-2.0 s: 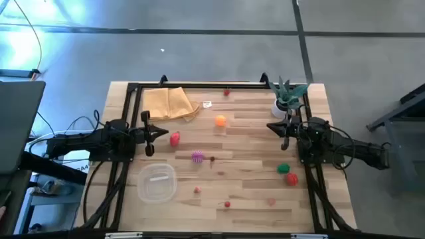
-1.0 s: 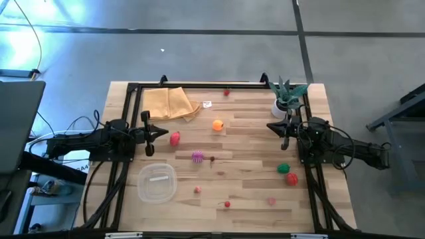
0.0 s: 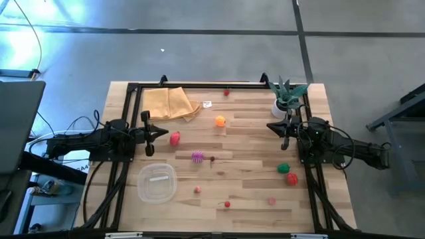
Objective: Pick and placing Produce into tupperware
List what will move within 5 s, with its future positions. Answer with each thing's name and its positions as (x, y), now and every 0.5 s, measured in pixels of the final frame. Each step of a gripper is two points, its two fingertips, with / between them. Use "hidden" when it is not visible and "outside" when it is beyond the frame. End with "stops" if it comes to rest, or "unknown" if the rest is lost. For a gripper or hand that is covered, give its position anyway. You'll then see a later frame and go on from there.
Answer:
robot's left gripper: (169, 132)/(169, 132) (167, 130)/(167, 130) (164, 126)/(164, 126) (163, 124)/(163, 124) (166, 127)/(166, 127) (165, 127)/(165, 127) (168, 132)/(168, 132) (171, 161)/(171, 161) (162, 171)/(162, 171) (167, 170)/(167, 170) (181, 171)/(181, 171)
robot's right gripper: (267, 125)/(267, 125) (267, 125)/(267, 125) (267, 125)/(267, 125) (268, 122)/(268, 122) (272, 111)/(272, 111) (273, 112)/(273, 112) (277, 114)/(277, 114) (258, 135)/(258, 135) (255, 137)/(255, 137) stops

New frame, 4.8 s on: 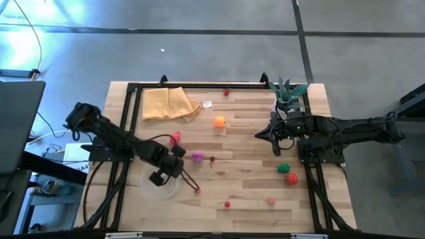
clear plastic container: (161, 181) (167, 177) (172, 174) (184, 171) (194, 168) (195, 169) (195, 169) (198, 171) (200, 173) (205, 177) (207, 178)
purple striped toy onion: (197, 157) (197, 157) (197, 157) hidden hidden hidden (207, 149) stops
robot's left gripper: (176, 171)/(176, 171) (187, 170)/(187, 170) (190, 165)/(190, 165) (200, 166)/(200, 166) (213, 164)/(213, 164) (201, 165)/(201, 165) (204, 176)/(204, 176) (209, 182)/(209, 182) (208, 187)/(208, 187) (217, 190)/(217, 190) (219, 186)/(219, 186)

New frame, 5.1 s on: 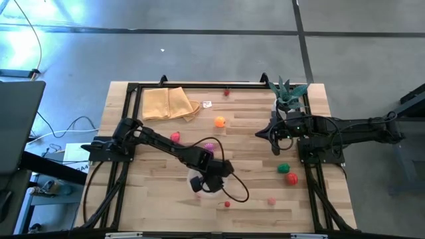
robot's left gripper: (219, 184)/(219, 184) (211, 166)/(211, 166) (200, 142)/(200, 142) (192, 140)/(192, 140) (188, 130)/(188, 130) (180, 118)/(180, 118) (177, 108)/(177, 108) (184, 110)/(184, 110) (180, 104)/(180, 104) (180, 101)/(180, 101) (182, 106)/(182, 106)
robot's right gripper: (255, 135)/(255, 135) (258, 133)/(258, 133) (267, 133)/(267, 133) stops

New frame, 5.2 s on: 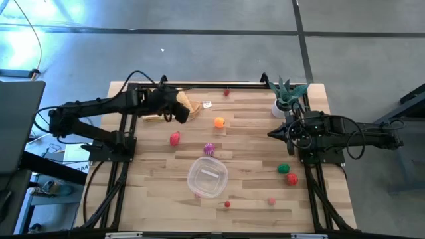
robot's left gripper: (182, 104)/(182, 104) (165, 128)/(165, 128) (169, 131)/(169, 131) (168, 132)/(176, 134) (166, 135)/(181, 137) (166, 137)/(182, 140) (167, 138)/(182, 140) (167, 137)/(183, 140) (170, 139)/(180, 141) stops

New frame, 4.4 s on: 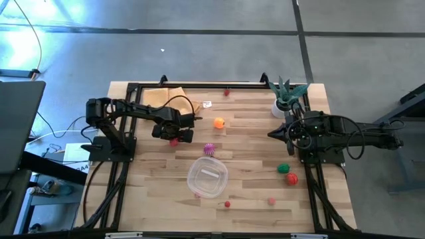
red toy strawberry: (174, 139) (174, 139) (174, 139) (174, 139) (174, 139) (175, 137) (179, 135) (185, 153) (191, 160) (197, 167) (200, 171)
robot's left gripper: (171, 140)/(179, 141) (171, 139)/(180, 141) (171, 139)/(180, 141) (171, 140)/(180, 141) (171, 140)/(180, 141) (173, 138)/(182, 139) (177, 135)/(186, 137) (186, 150)/(193, 154) (197, 159)/(204, 165) (198, 168)/(204, 174) (200, 170)/(206, 177)

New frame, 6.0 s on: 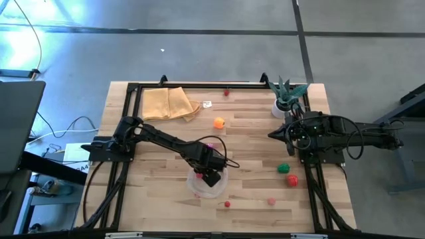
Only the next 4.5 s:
robot's left gripper: (200, 169)/(207, 177) (209, 148)/(218, 156) (221, 119)/(229, 125) (219, 120)/(229, 127) (216, 119)/(228, 127) (213, 118)/(225, 126) (214, 120)/(225, 128) (214, 120)/(226, 128) (214, 121)/(226, 129) (216, 123)/(223, 127)

